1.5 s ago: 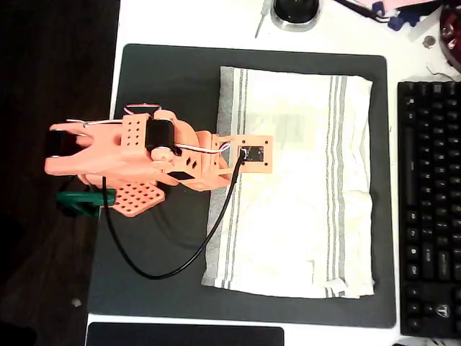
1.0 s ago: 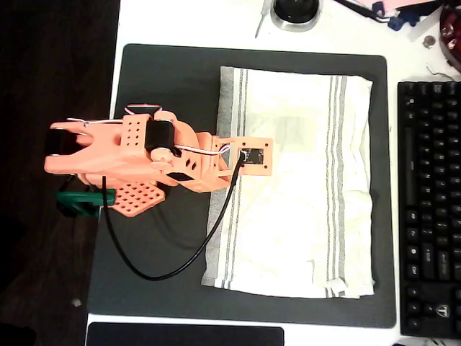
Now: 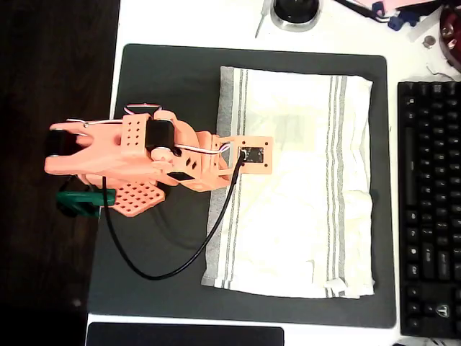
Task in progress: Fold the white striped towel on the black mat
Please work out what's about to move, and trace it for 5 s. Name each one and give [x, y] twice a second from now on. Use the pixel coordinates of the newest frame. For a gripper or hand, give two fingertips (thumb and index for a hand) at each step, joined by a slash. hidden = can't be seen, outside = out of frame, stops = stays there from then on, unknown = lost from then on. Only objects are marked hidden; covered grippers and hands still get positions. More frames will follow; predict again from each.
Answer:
orange robot gripper: [218, 174]/[218, 166] [218, 173]/[218, 164] [218, 171]/[218, 163] [226, 158]/[225, 149] [258, 107]/[258, 97] [280, 82]/[280, 68] [290, 81]/[291, 65] [294, 87]/[296, 75] [298, 72]/[299, 65] [299, 106]/[301, 99] [300, 153]/[302, 146]
human hand: outside outside outside outside [22, 311]/[45, 292] [52, 287]/[78, 267] [80, 273]/[105, 255] [89, 272]/[112, 256] [64, 257]/[88, 238] outside outside

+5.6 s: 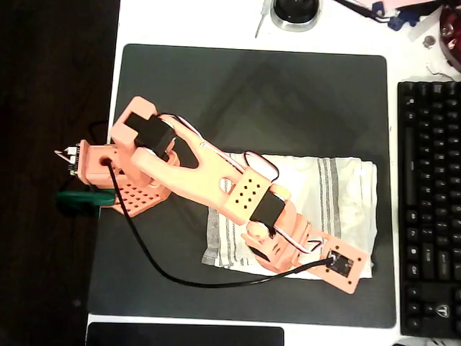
white striped towel: [292, 216] [292, 216] [287, 217] [283, 218] [285, 218] [293, 216] [300, 215] stops
orange robot gripper: [279, 262]/[285, 252] [233, 231]/[240, 219] [219, 225]/[226, 217] [205, 220]/[212, 214] [225, 217]/[232, 212] [267, 216]/[275, 210] [310, 215]/[318, 208] [316, 203]/[323, 194] [313, 188]/[319, 178] [311, 177]/[316, 166] [314, 198]/[318, 188]

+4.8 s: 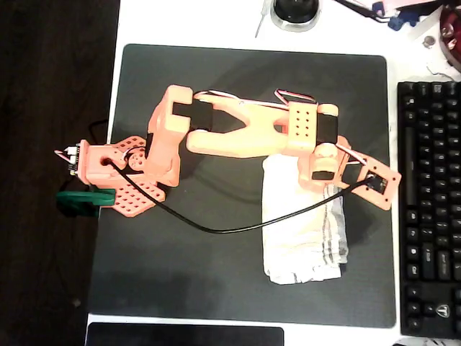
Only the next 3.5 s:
white striped towel: [303, 216] [303, 216] [312, 219] [307, 218] stops
orange robot gripper: [311, 180]/[316, 169] [318, 226]/[323, 217] [324, 252]/[328, 244] [292, 220]/[296, 211] [250, 184]/[252, 176] [222, 170]/[223, 161] [219, 173]/[219, 164] [218, 172]/[218, 163]

